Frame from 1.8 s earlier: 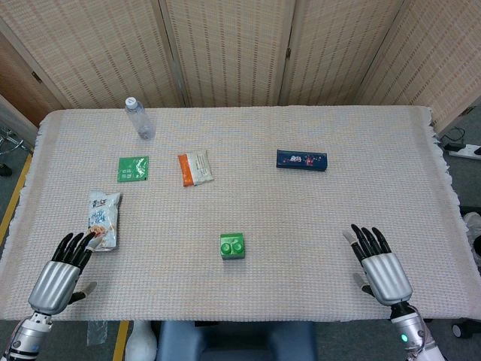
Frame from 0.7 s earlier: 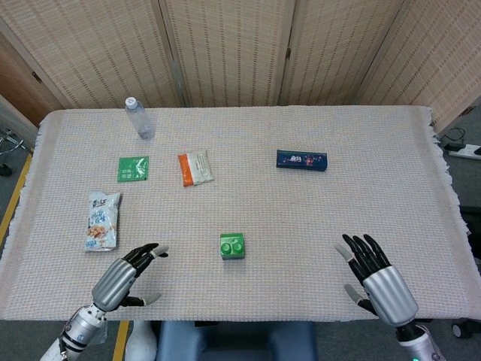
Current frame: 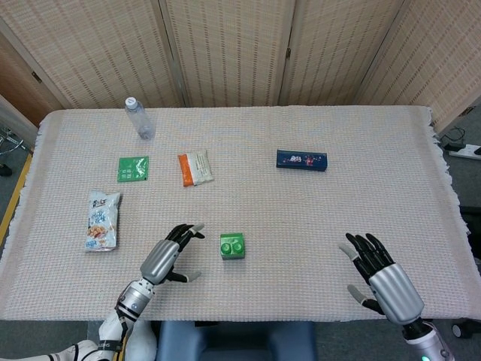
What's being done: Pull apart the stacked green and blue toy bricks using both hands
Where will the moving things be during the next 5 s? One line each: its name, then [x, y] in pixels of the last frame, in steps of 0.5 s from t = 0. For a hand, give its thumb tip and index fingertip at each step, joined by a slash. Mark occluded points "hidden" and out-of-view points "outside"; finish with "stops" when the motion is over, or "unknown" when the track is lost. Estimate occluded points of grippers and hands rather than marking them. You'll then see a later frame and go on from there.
green toy brick: [232, 245] [232, 245] [232, 245] [233, 248] [234, 248] [229, 244] [223, 239] [215, 243] [207, 247] stops
blue toy brick: [233, 249] [233, 249] [233, 249] [234, 250] [234, 250] [231, 246] [227, 241] [222, 244] [216, 248] stops
left robot hand: [201, 273]/[204, 225] [212, 265]/[215, 218] [221, 264]/[224, 219] [226, 263]/[230, 226] [228, 262]/[232, 233] [224, 259]/[226, 231] [221, 255]/[219, 227] [211, 259]/[210, 229] [203, 265]/[202, 233] stops
right robot hand: [348, 286]/[339, 244] [350, 281]/[342, 238] [353, 278]/[345, 234] [353, 278]/[345, 234] [354, 277]/[346, 234] [353, 278]/[344, 234] [352, 278]/[343, 234] [334, 276]/[324, 231] [293, 270]/[284, 225] [262, 271]/[253, 226] [240, 272]/[229, 227]

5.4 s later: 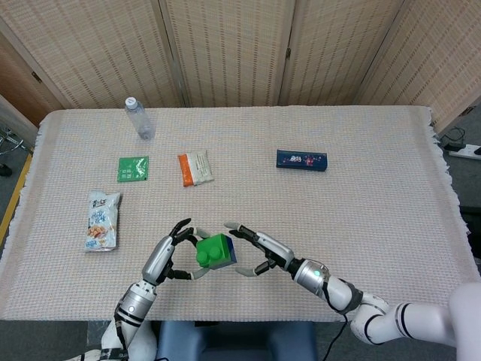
green toy brick: [213, 251] [217, 253] [216, 252] [219, 251] [218, 240] [207, 228] [192, 234] [189, 239] [192, 242] stops
blue toy brick: [222, 251] [225, 256] [222, 254] [228, 253] [239, 252] [253, 247] [294, 231] [321, 228] [317, 231] [308, 234] [310, 231]
left robot hand: [209, 269]/[210, 236] [212, 271]/[213, 238] [211, 269]/[213, 238] [213, 268]/[214, 236] [213, 258]/[212, 225] [202, 246]/[200, 215] [187, 249]/[186, 222] [184, 253]/[183, 228] [186, 257]/[186, 230] [189, 259]/[190, 231] [179, 258]/[183, 217]
right robot hand: [235, 269]/[224, 224] [232, 269]/[227, 234] [230, 266]/[222, 235] [232, 266]/[225, 236] [238, 267]/[234, 236] [254, 260]/[247, 232] [299, 244]/[293, 217] [326, 240]/[322, 215] [331, 241]/[326, 213] [333, 242]/[327, 208] [343, 242]/[335, 200]

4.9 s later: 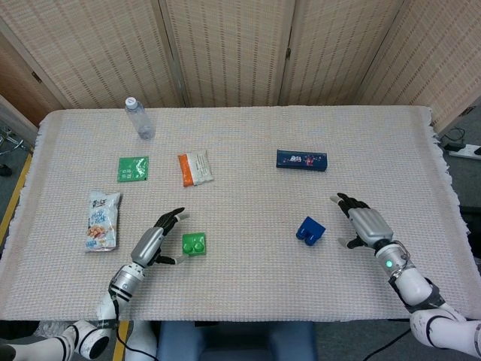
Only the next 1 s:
left robot hand: [188, 256]/[189, 215] [146, 268]/[159, 227] [89, 287]/[95, 242]
right robot hand: [338, 239]/[331, 198] [364, 255]/[353, 211] [369, 272]/[362, 230]

